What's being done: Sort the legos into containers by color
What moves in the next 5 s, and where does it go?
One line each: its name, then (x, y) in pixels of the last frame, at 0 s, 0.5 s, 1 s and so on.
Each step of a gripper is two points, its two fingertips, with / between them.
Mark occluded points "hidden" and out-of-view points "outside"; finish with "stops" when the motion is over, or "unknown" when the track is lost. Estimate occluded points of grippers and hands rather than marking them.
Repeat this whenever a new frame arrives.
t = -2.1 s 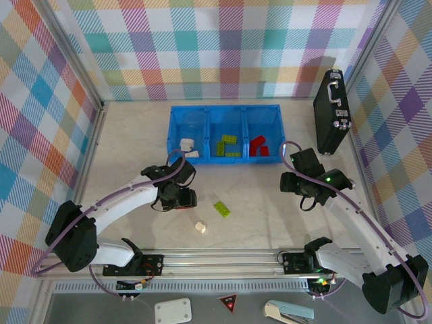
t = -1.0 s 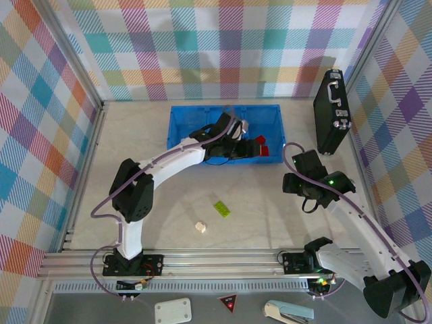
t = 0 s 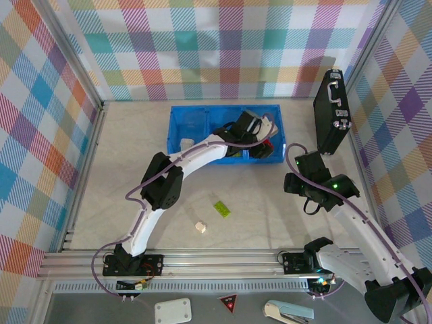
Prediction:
robot's left gripper: (262, 139)/(270, 149) (268, 134)/(277, 147) (268, 134)/(278, 147) (257, 134)/(268, 147) (233, 147)/(247, 157) (189, 156)/(205, 162) (155, 160)/(173, 163) (150, 168)/(167, 170) stops
robot's right gripper: (291, 182)/(310, 184) (291, 182)/(310, 184) (291, 182)/(310, 184) (288, 183)/(305, 185) (277, 189)/(292, 190) (256, 198)/(270, 196) (232, 197)/(245, 193) (220, 206)/(231, 200) (217, 214)/(227, 207) stops

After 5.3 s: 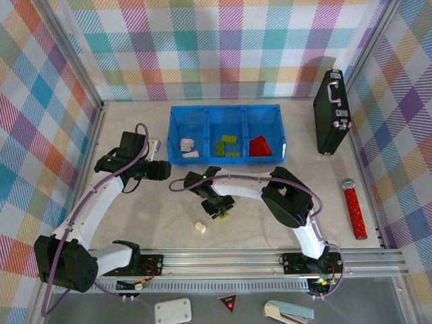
lime green lego brick: (221, 211) (212, 196) (216, 174) (228, 151) stops
robot's left gripper: (150, 168)/(166, 170) (150, 168)/(166, 170) (150, 168)/(166, 170) (150, 168)/(166, 170) (150, 169)/(167, 170) (150, 169)/(167, 171) (149, 169)/(166, 170) (151, 171)/(167, 171) (164, 184)/(180, 185) (179, 204)/(195, 208) (191, 217)/(206, 224)
robot's right gripper: (218, 215)/(225, 210) (208, 203)/(216, 199) (210, 172)/(217, 169) (225, 151)/(231, 150) (228, 148)/(235, 148) (227, 150)/(236, 150) (225, 148)/(235, 148) (226, 153)/(237, 152) (242, 172)/(253, 171) (252, 183)/(263, 182) (255, 183)/(265, 183)

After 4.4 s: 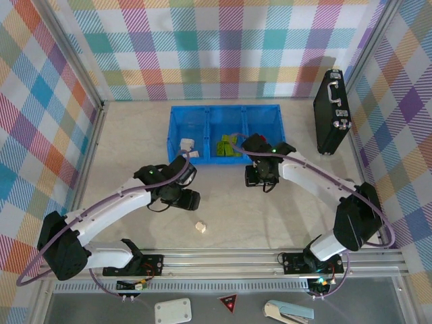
robot's left gripper: (178, 199)/(194, 203) (189, 214)/(205, 222) (193, 221)/(207, 230) (197, 224)/(205, 230) (197, 219)/(205, 225) (200, 210)/(210, 217) (193, 222)/(203, 228) (195, 222)/(202, 226) (194, 192)/(201, 194) (187, 159)/(195, 159) (189, 149)/(197, 147)
robot's right gripper: (251, 182)/(261, 182) (254, 183)/(265, 182) (255, 185)/(266, 184) (256, 185)/(266, 184) (256, 185)/(267, 184) (260, 185)/(270, 185) (260, 187)/(271, 187) (260, 187)/(271, 187) (264, 187)/(274, 187) (270, 189)/(281, 189) (274, 192)/(285, 192)

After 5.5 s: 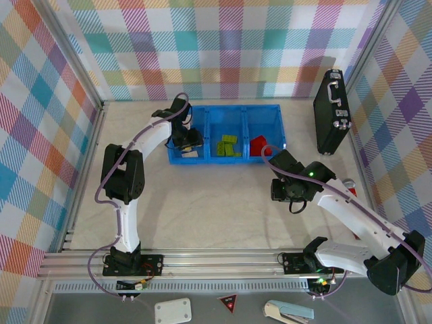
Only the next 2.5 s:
robot's left gripper: (191, 147)/(200, 145) (180, 140)/(191, 138) (143, 159)/(167, 156) (129, 169)/(153, 165) (131, 165)/(154, 161) (138, 160)/(160, 158)
robot's right gripper: (277, 193)/(288, 193) (284, 183)/(298, 184) (288, 173)/(314, 177) (298, 167)/(322, 172) (289, 159)/(312, 162) (288, 155)/(311, 157)

